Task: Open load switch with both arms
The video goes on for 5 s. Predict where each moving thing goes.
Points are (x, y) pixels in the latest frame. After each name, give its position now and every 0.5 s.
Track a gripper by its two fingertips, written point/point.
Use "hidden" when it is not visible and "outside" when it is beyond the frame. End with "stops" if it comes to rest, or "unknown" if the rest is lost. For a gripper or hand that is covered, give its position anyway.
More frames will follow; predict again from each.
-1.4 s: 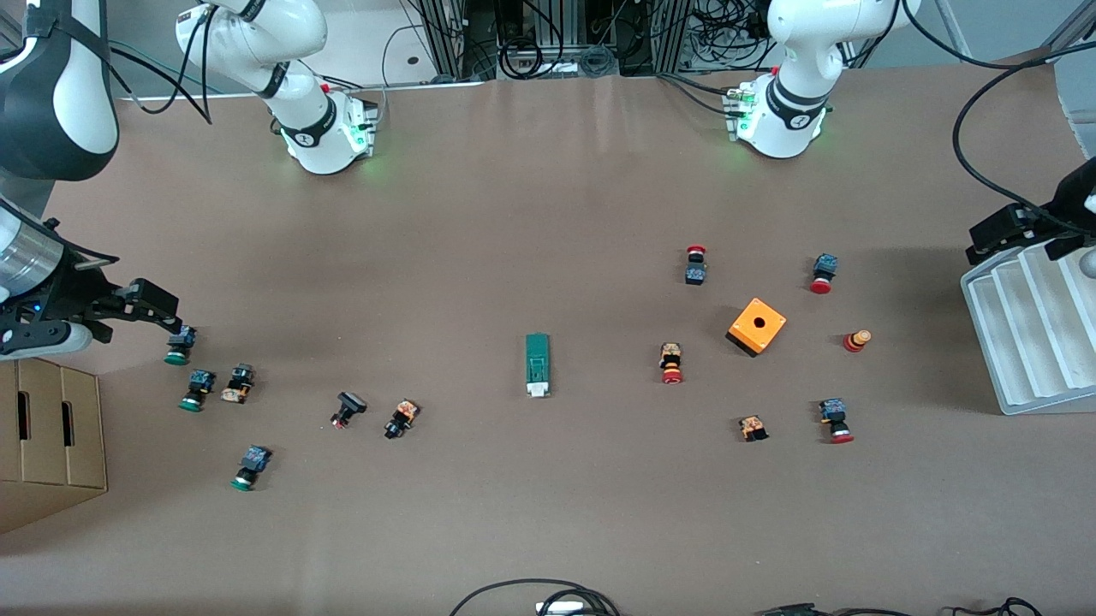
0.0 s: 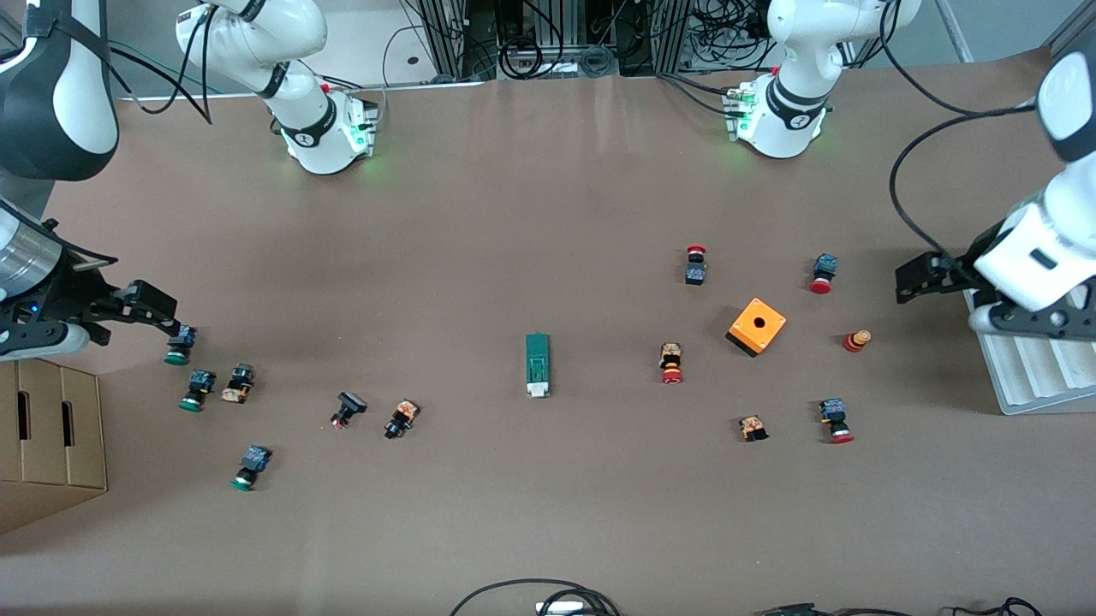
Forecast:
robot's left gripper: (902, 297)/(973, 301) (871, 302)/(940, 314) (819, 339)/(888, 357) (733, 335)/(802, 346) (644, 306)/(711, 307) (573, 300)/(633, 290) (536, 310)/(590, 295) (514, 320)/(564, 307) (497, 325)/(547, 314) (505, 337)/(551, 327) (516, 342)/(560, 332)

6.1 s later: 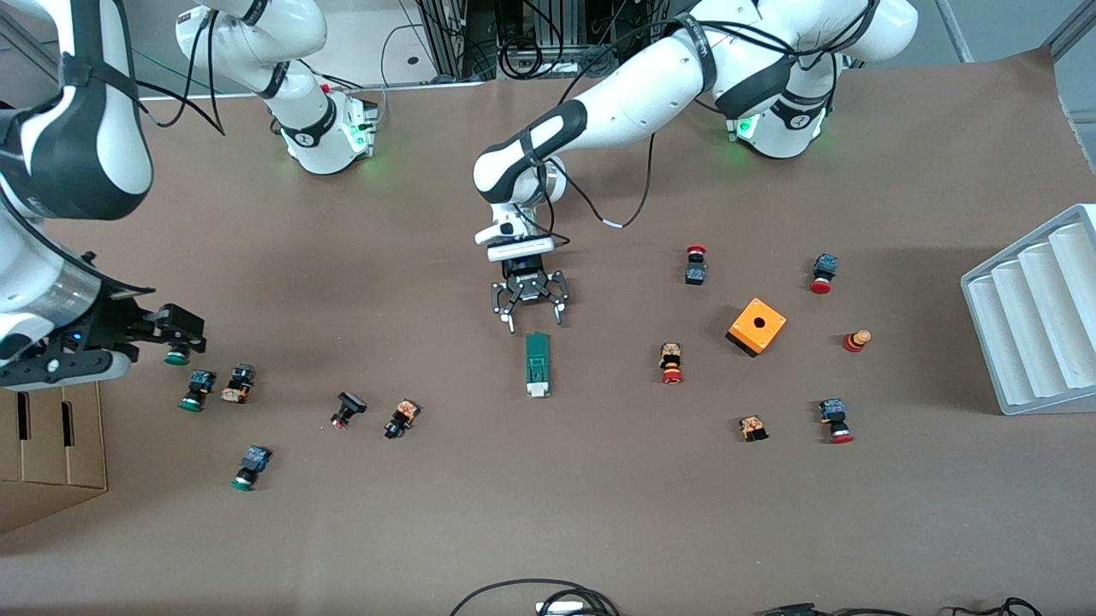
robot's left gripper: (515, 336)/(558, 327) (517, 338)/(560, 330) (517, 342)/(559, 335) (517, 347)/(560, 341) (518, 349)/(561, 342) (516, 351)/(559, 345) (510, 352)/(553, 347) stops
robot's right gripper: (142, 356)/(203, 347) (206, 368)/(262, 365) (298, 367)/(348, 380) (371, 373)/(416, 398) (447, 385)/(483, 418) (487, 365)/(512, 407) (517, 364)/(530, 408) (531, 364)/(537, 408) (537, 368)/(541, 408) (538, 375)/(541, 409) (537, 378)/(540, 410)

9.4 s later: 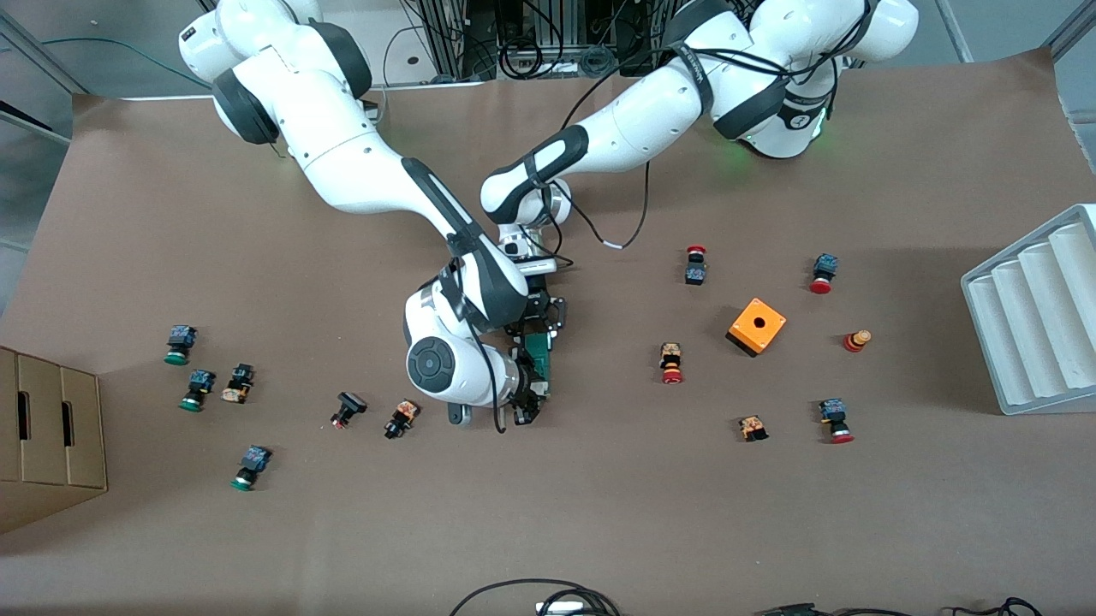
white load switch lever: (538, 388) (538, 388) (538, 388) (538, 388) (538, 386) (538, 382) (538, 377) (538, 373) stops
robot's right gripper: (541, 382)/(543, 400) (542, 384)/(543, 398) (542, 385)/(543, 397) (542, 385)/(543, 397) (541, 384)/(543, 396) (541, 380)/(542, 392) (540, 374)/(541, 386) (538, 366)/(540, 377) stops

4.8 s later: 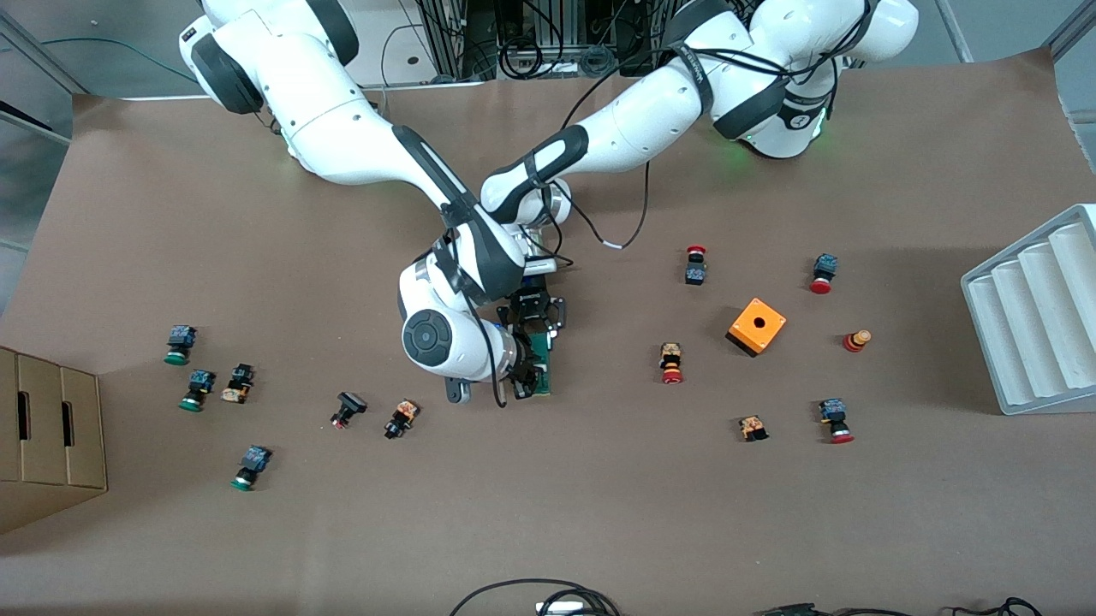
robot's left gripper: (527, 357)/(550, 354) (527, 357)/(550, 354) (527, 357)/(550, 354) (527, 357)/(550, 354) (527, 357)/(550, 354) (527, 357)/(550, 354) (527, 357)/(550, 354) (527, 357)/(550, 354) (516, 354)/(557, 348) (514, 352)/(556, 346) (508, 341)/(552, 333)
robot's right gripper: (538, 361)/(540, 371) (538, 357)/(539, 365) (538, 350)/(540, 358) (539, 346)/(541, 354) (541, 343)/(542, 350) (540, 342)/(542, 348) (541, 342)/(542, 348) (539, 338)/(542, 349) (498, 338)/(511, 381) (409, 329)/(436, 372) (261, 318)/(304, 339)

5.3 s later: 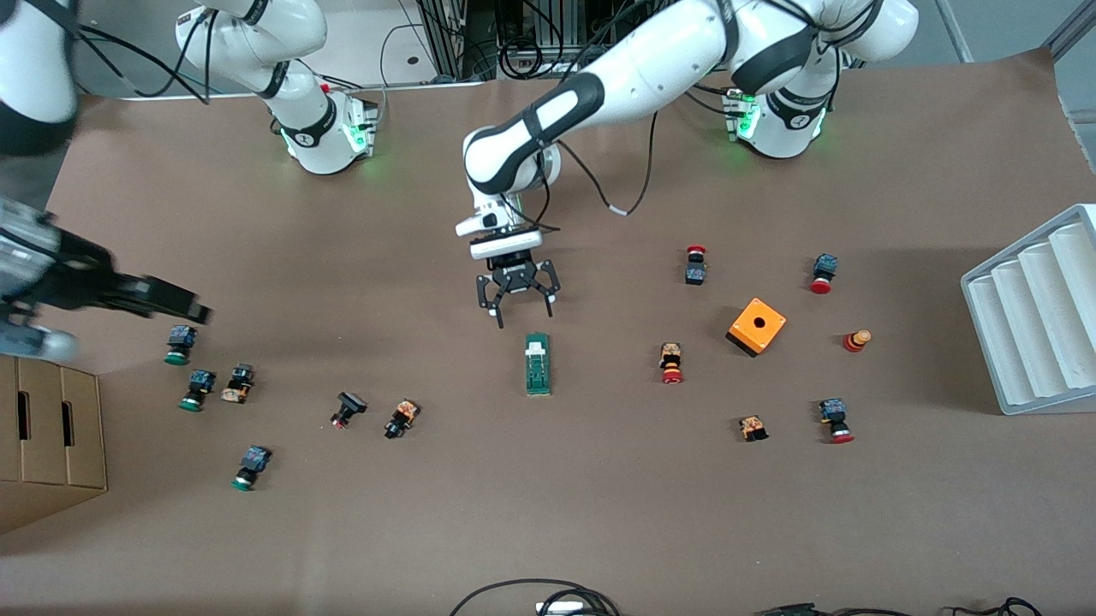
robot's left gripper: (505, 330)/(549, 320) (494, 314)/(541, 303) (497, 301)/(548, 289) (514, 319)/(569, 310) (551, 330)/(610, 326) (589, 341)/(652, 339) (638, 345)/(707, 349) (692, 353)/(764, 360) (765, 339)/(840, 340) (836, 334)/(908, 327) (941, 313)/(1013, 302)
robot's right gripper: (156, 312)/(207, 317) (67, 302)/(130, 293) (87, 309)/(148, 298) (89, 313)/(150, 302) (90, 313)/(151, 303) (89, 315)/(151, 304) (89, 316)/(151, 305) (89, 316)/(151, 305) (81, 317)/(144, 306) (72, 322)/(139, 312) (75, 326)/(142, 315)

